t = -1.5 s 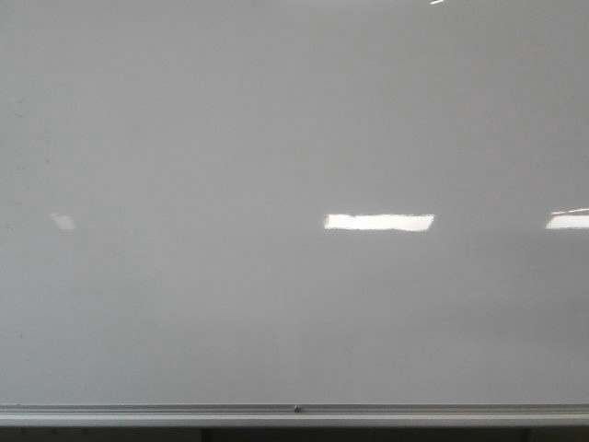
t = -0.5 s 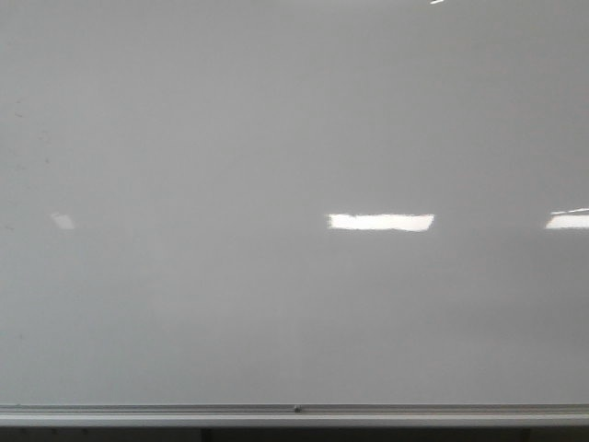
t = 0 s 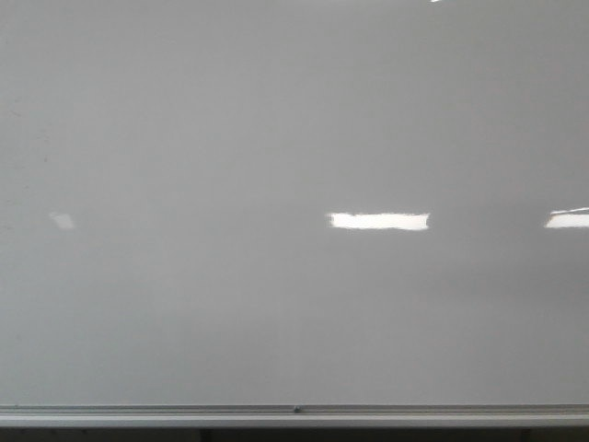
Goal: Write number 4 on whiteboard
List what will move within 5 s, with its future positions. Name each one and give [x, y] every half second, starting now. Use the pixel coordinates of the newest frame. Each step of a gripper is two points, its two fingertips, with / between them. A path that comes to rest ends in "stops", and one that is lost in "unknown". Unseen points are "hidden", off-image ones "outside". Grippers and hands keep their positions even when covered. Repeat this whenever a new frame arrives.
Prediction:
whiteboard marker wrapped in tape: hidden hidden hidden hidden hidden hidden hidden hidden hidden [272, 276] [284, 255]
robot's left gripper: outside outside outside outside outside outside outside outside [117, 279]/[115, 294] [170, 331]/[162, 351] [202, 285]/[197, 304]
robot's right gripper: outside outside outside outside outside outside outside outside outside outside [384, 210]/[410, 167]

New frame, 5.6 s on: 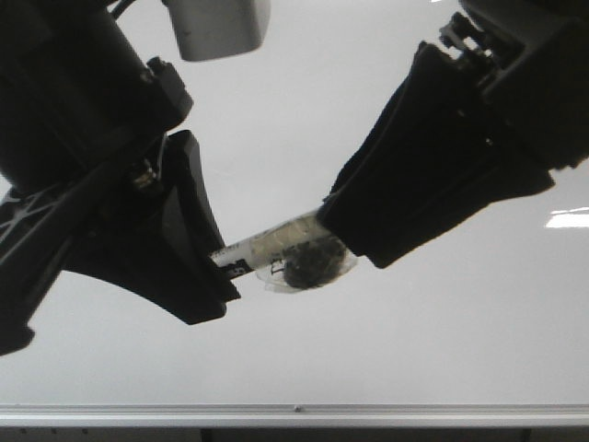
whiteboard marker wrapped in tape: [293, 239] [373, 165] [453, 90] [500, 34] [448, 52] [437, 105] [516, 92] [481, 45] [470, 110] [447, 151] [359, 151]
robot's left gripper: [212, 283]/[208, 302] [250, 216]/[248, 304] [255, 221]/[256, 285] [253, 255]/[253, 255] [253, 255]/[253, 255] [253, 255]/[253, 255] [253, 255]/[253, 255] [253, 255]/[253, 255] [254, 255]/[254, 255] [267, 213]/[269, 239] [264, 80]/[283, 151]
robot's right gripper: [366, 220]/[376, 206] [386, 242]/[393, 227] [568, 65]/[583, 66] outside/[558, 1] [484, 31]/[502, 33] [444, 96]/[461, 98] [549, 76]/[567, 78] [514, 28]/[533, 30] [505, 92]/[523, 94] [497, 129]/[513, 130] [364, 136]/[377, 131]

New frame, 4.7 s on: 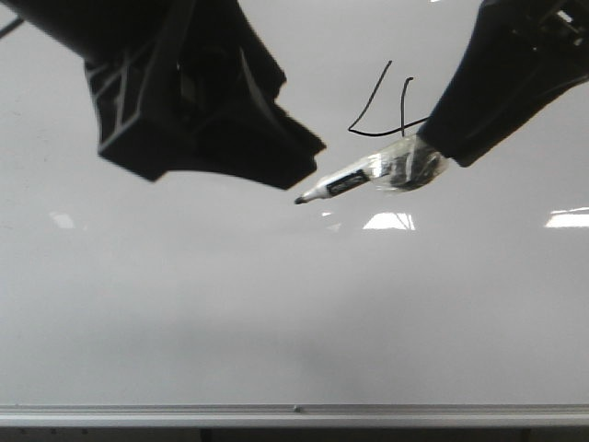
whiteboard marker wrapped in tape: [396, 164] [337, 143] [287, 124] [253, 105] [145, 78] hidden hidden hidden hidden hidden hidden
robot's left gripper: [275, 88]/[296, 150] [258, 104]/[269, 179] [241, 127]/[244, 172] [239, 145]/[239, 160] [115, 109]/[119, 118] outside outside outside outside outside outside
robot's right gripper: [446, 135]/[458, 134] [345, 125]/[358, 119] [355, 90]/[367, 87] [350, 76]/[363, 75] outside outside outside outside outside outside outside

